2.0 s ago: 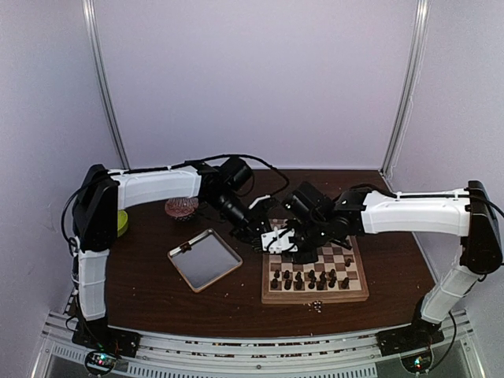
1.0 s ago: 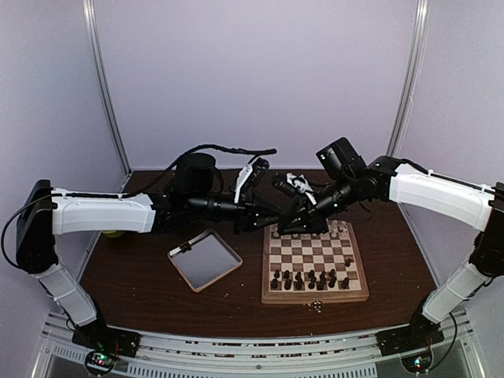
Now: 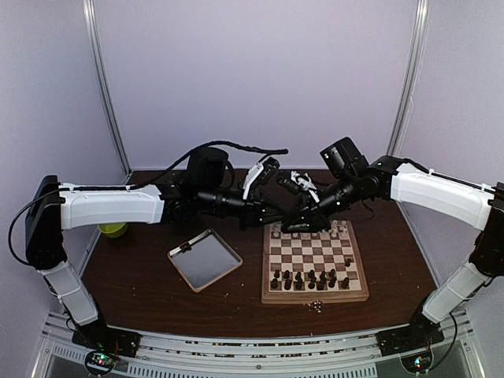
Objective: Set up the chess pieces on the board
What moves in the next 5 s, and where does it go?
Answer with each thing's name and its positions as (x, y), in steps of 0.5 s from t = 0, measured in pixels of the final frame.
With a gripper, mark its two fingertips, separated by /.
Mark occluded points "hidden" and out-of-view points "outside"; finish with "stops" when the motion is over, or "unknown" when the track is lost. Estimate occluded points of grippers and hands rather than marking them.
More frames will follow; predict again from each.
black pawn: (348, 262) (348, 262) (348, 262) (348, 262) (348, 262) (348, 262) (345, 270) (342, 273) stops
black pawn: (283, 220) (291, 231) (283, 249) (285, 256) stops
robot's left gripper: (288, 214)/(288, 216) (290, 226)/(291, 227) (285, 247)/(286, 248) (286, 252)/(289, 257) (289, 243)/(292, 250) (288, 234)/(291, 241) (283, 231)/(287, 238) (282, 233)/(286, 239) (277, 238)/(281, 244) (226, 188)/(234, 195) (191, 168)/(201, 174)
robot's right gripper: (283, 230)/(284, 224) (320, 245)/(322, 235) (343, 244)/(348, 234) (345, 254)/(350, 244) (348, 261)/(351, 254) (349, 265)/(350, 262) (344, 271)/(345, 269) (342, 275)/(343, 272) (340, 269)/(342, 261) (311, 245)/(314, 235) (284, 251)/(286, 241)

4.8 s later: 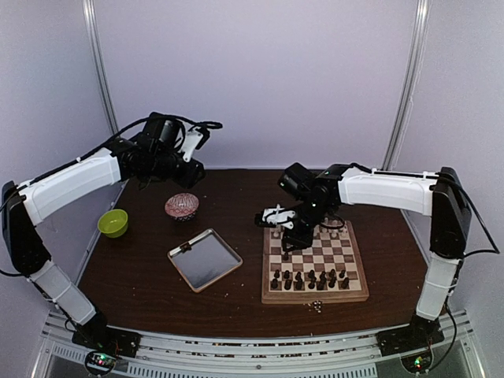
black pawn: (286, 256) (286, 256) (286, 256) (299, 250) (324, 258) (351, 269) (352, 273) stops
robot's left gripper: (194, 169)/(205, 175) (193, 169)/(203, 175) (196, 172)/(206, 178) (197, 173)/(207, 179) (200, 178)/(210, 184) (201, 180)/(211, 185) (202, 181)/(212, 187) (200, 184)/(210, 190) (185, 228)/(195, 233) (185, 243)/(193, 248) (187, 244)/(194, 249)
robot's right gripper: (286, 250)/(288, 240) (285, 255)/(287, 246) (287, 259)/(288, 253) (294, 253)/(295, 250) (344, 254)/(345, 251) (353, 270)/(354, 267) (353, 277)/(354, 271) (353, 262)/(355, 253) (333, 249)/(336, 241) (332, 256)/(334, 248) (332, 257)/(334, 249)

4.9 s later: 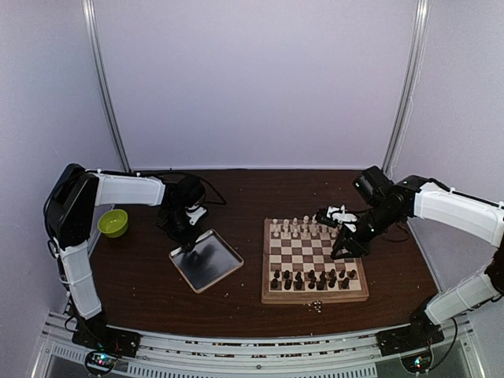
black rook: (187, 248) (194, 254) (196, 255) (196, 257) (197, 257) (198, 258) (205, 253) (226, 239) hidden hidden hidden
robot's left gripper: (186, 244)/(193, 248) (195, 246)/(202, 252) (196, 249)/(203, 254) (198, 253)/(204, 258) (199, 255)/(203, 259) (198, 256)/(202, 259) (203, 257)/(206, 259) (230, 239)/(231, 241) (237, 242)/(238, 243) (238, 244)/(239, 245) (237, 246)/(238, 247)
robot's right gripper: (332, 257)/(334, 249) (332, 259)/(334, 251) (332, 260)/(334, 252) (332, 260)/(334, 253) (331, 262)/(333, 254) (331, 263)/(333, 256) (326, 253)/(327, 244) (272, 246)/(271, 232) (250, 242)/(247, 227) (244, 247)/(240, 233) (243, 248)/(241, 241)

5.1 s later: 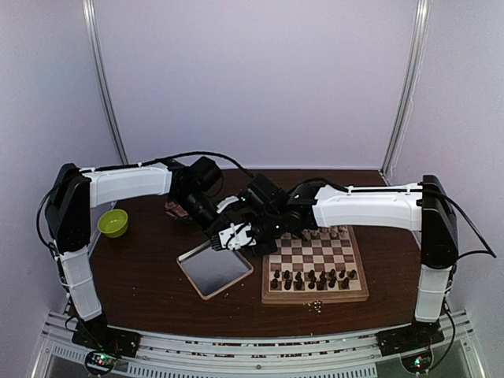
black rook: hidden hidden (263, 202) (263, 204) (266, 204) (283, 213) (293, 244) (288, 256) stops
robot's left gripper: (236, 245)/(238, 247) (226, 224)/(229, 227) (248, 200)/(252, 207) (259, 198)/(263, 205) (264, 197)/(266, 200) (281, 207)/(283, 210) (295, 246)/(296, 250) (291, 253)/(292, 258) (288, 256)/(290, 262) (279, 206)/(283, 215) (201, 163)/(211, 169)
robot's right gripper: (243, 248)/(241, 241) (255, 233)/(255, 228) (265, 209)/(266, 205) (264, 210)/(265, 206) (265, 211)/(266, 206) (330, 233)/(332, 224) (341, 229)/(347, 220) (339, 229)/(345, 221) (339, 230)/(345, 222) (342, 211)/(348, 201) (339, 151)/(358, 133)

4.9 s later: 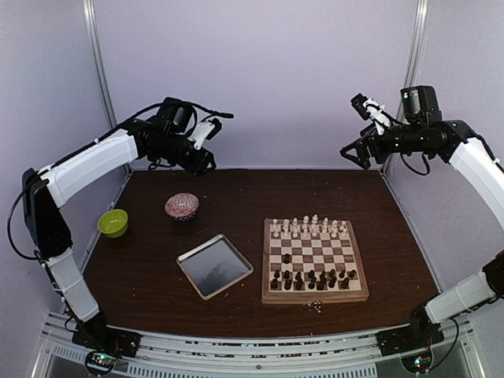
black rook: (287, 258) (287, 258) (287, 258) (287, 258) (287, 258) (287, 258) (321, 240) (358, 265) (361, 277) (357, 281) (356, 282)
robot's left gripper: (206, 162)/(216, 168) (173, 147)/(197, 154) (177, 144)/(198, 149) (182, 147)/(201, 152) (186, 150)/(204, 154) (188, 150)/(205, 155) (194, 156)/(210, 160) (198, 160)/(213, 164) stops
robot's right gripper: (342, 153)/(361, 135) (294, 204)/(299, 184) (291, 259)/(291, 243) (289, 264)/(289, 252) (287, 261)/(287, 254) (287, 261)/(287, 258) (312, 242)/(313, 239) (362, 269)/(362, 265) (360, 281)/(360, 278) (357, 282)/(357, 278) (356, 283)/(356, 280)

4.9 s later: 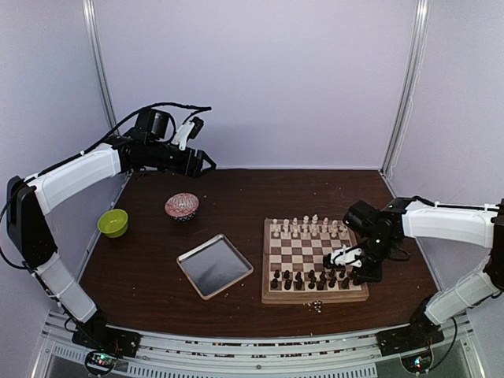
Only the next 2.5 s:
robot's left gripper: (200, 163)/(215, 167) (200, 164)/(215, 168) (200, 164)/(216, 168) (195, 163)/(211, 170) (170, 146)/(197, 160) (151, 148)/(181, 159)
robot's right gripper: (356, 283)/(356, 279) (355, 284)/(355, 280) (359, 279)/(359, 270) (359, 240)/(363, 232) (378, 156)/(406, 146) (392, 156)/(420, 156)

